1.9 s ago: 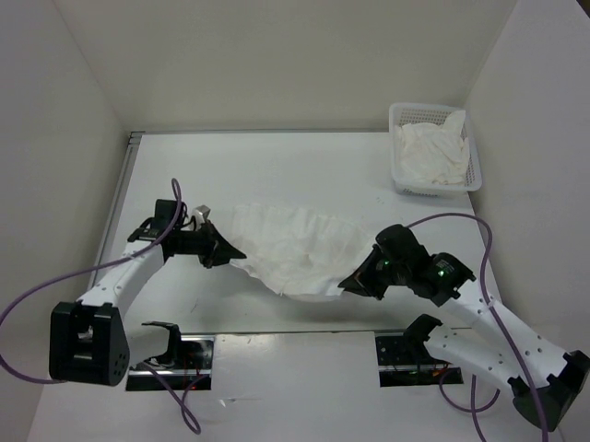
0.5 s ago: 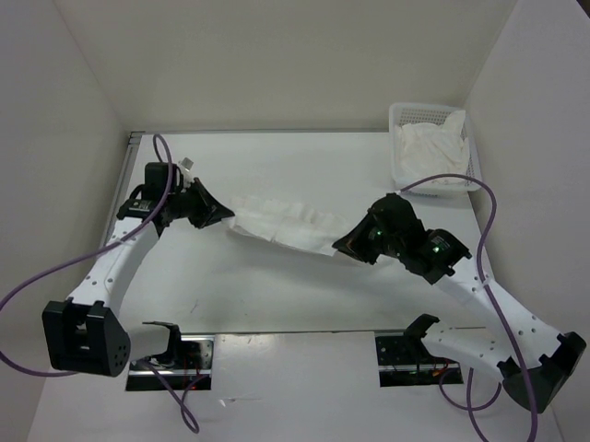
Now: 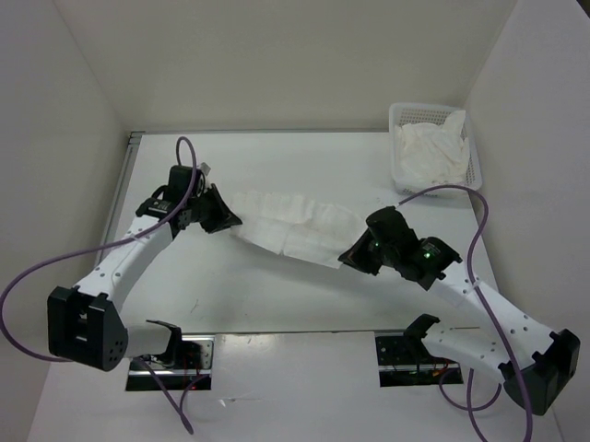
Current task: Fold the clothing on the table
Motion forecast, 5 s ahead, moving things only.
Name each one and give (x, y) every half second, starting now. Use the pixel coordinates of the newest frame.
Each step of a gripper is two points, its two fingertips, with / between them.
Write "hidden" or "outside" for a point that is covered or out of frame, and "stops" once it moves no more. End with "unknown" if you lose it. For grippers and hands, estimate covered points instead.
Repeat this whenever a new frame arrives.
white garment: (295, 228) (295, 237) (298, 244) (305, 246) (311, 244) (313, 234) (317, 226) stops
robot's left gripper: (239, 221)/(239, 221) (234, 237)/(234, 237) (243, 267)/(243, 267) (256, 271)/(256, 271) (255, 226)/(255, 226) (264, 211)/(264, 211) (256, 207)/(279, 194) (260, 185)/(282, 174) (283, 211)/(285, 210) (308, 203)/(308, 203) (317, 221)/(318, 221)
robot's right gripper: (342, 258)/(342, 258) (343, 271)/(343, 271) (346, 296)/(346, 296) (346, 312)/(346, 312) (351, 265)/(351, 265) (357, 234)/(357, 234) (353, 211)/(358, 215) (358, 185)/(367, 192) (365, 218)/(381, 233) (375, 236)/(391, 256) (368, 245)/(386, 264)

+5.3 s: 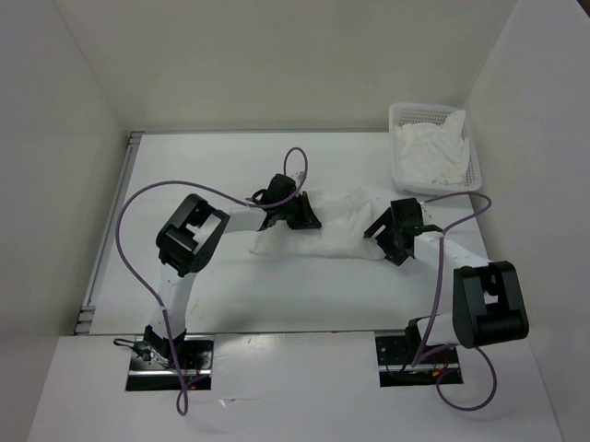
white garment: (321, 227) (317, 228) (314, 227) (302, 229) (291, 232) (284, 234) (284, 239) (276, 249) (267, 259) (261, 266) (258, 272)
robot's left gripper: (319, 226)/(320, 226) (311, 226)/(311, 226) (296, 222)/(296, 222) (298, 222)/(298, 222) (298, 223)/(298, 222) (298, 223)/(298, 223) (294, 222)/(295, 222) (284, 211)/(292, 209) (276, 203)/(284, 201) (267, 204)/(276, 200) (222, 185)/(231, 178)
robot's right gripper: (368, 236)/(386, 255) (377, 239)/(377, 239) (374, 225)/(374, 225) (342, 226)/(342, 226) (320, 220)/(320, 220) (284, 227)/(284, 227) (256, 225)/(256, 225) (270, 238)/(270, 238) (273, 276)/(273, 276) (257, 267)/(257, 267) (230, 267)/(230, 267)

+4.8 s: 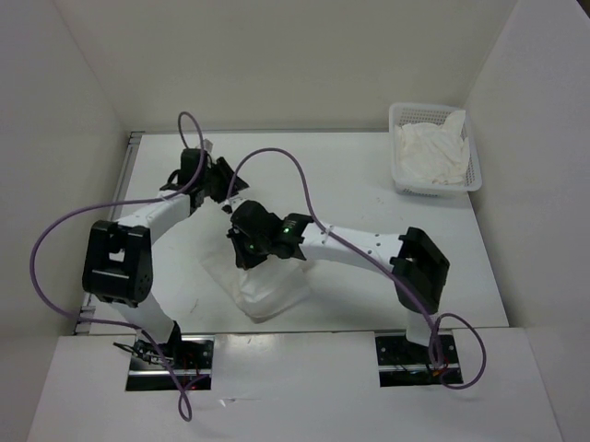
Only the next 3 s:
white garment: (258, 272) (257, 273) (256, 273) (257, 274) (268, 265) (273, 246) (271, 225)
robot's left gripper: (238, 192)/(248, 185) (222, 194)/(232, 187) (229, 194)/(235, 189) (261, 246)/(261, 246) (284, 266)/(284, 266) (290, 224)/(290, 224) (257, 176)/(279, 168)
robot's right gripper: (238, 265)/(238, 265) (214, 276)/(233, 262) (232, 215)/(234, 213) (293, 251)/(293, 251) (322, 237)/(322, 237) (329, 237)/(329, 237) (333, 234)/(337, 235)

